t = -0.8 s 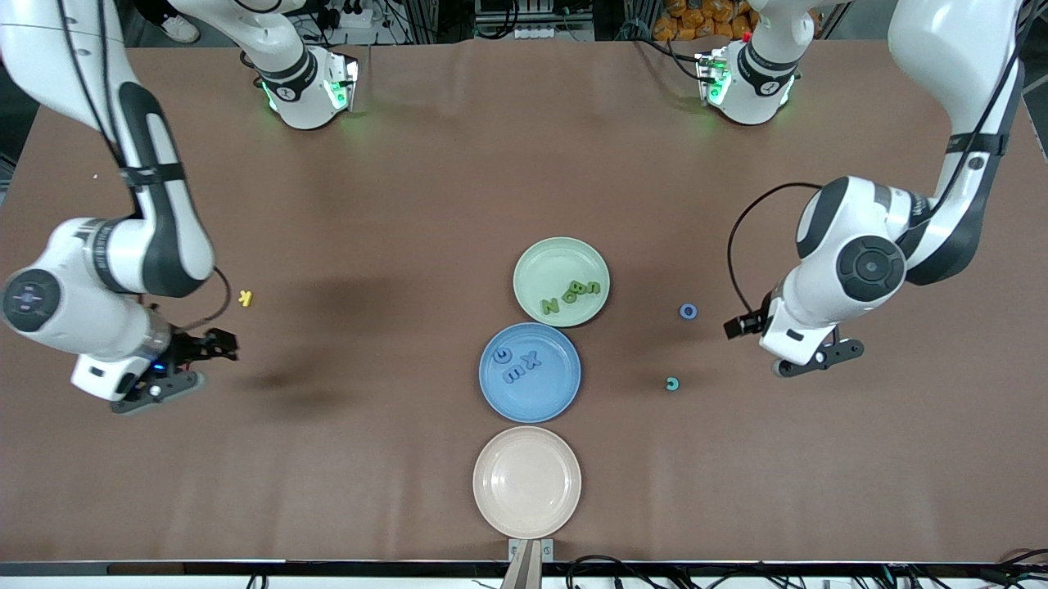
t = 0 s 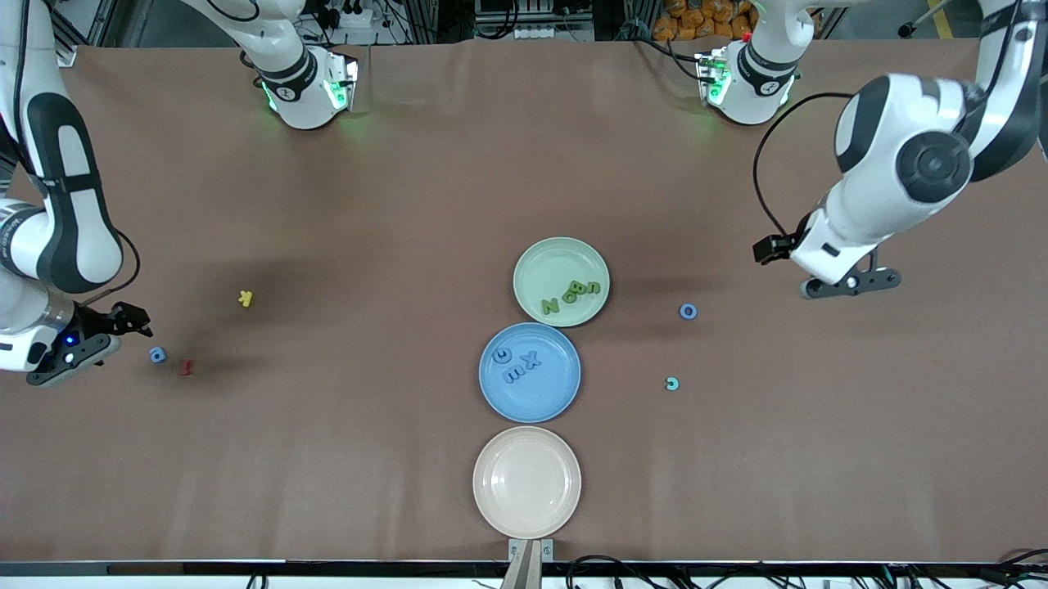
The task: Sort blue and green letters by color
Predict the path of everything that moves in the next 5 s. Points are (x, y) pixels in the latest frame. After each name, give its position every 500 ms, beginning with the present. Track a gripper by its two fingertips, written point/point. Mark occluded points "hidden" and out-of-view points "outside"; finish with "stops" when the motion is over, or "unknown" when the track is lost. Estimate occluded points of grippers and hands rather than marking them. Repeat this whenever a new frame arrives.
small blue letter: (157, 353) (157, 353) (157, 353) (157, 353) hidden hidden hidden hidden hidden hidden (529, 401)
robot's left gripper: (764, 261)/(816, 254) (801, 255)/(857, 245) (832, 213)/(898, 211) (842, 209)/(912, 212) (836, 213)/(906, 218) (836, 224)/(907, 231) (842, 228)/(912, 236) stops
robot's right gripper: (104, 359)/(149, 333) (119, 368)/(162, 343) (129, 366)/(171, 343) (148, 364)/(179, 346) (158, 359)/(170, 353) (159, 364)/(172, 358) (234, 374)/(247, 370) (338, 372)/(350, 370) (436, 375)/(448, 373) (492, 376)/(505, 372) (497, 373)/(533, 366)

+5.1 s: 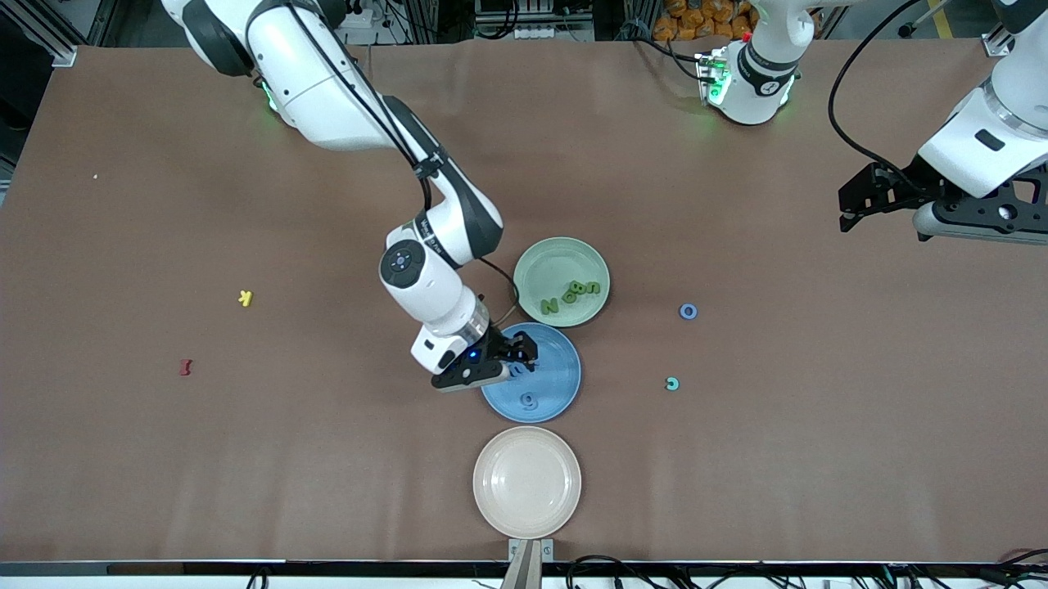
robot's right gripper: (491, 376)/(531, 368) (403, 400)/(447, 391) (277, 402)/(321, 394) (181, 396)/(231, 393) (106, 374)/(163, 372) (61, 309)/(123, 308) (31, 223)/(97, 224) (39, 183)/(107, 185) (63, 216)/(128, 218) (47, 214)/(113, 219) (51, 222)/(116, 228)

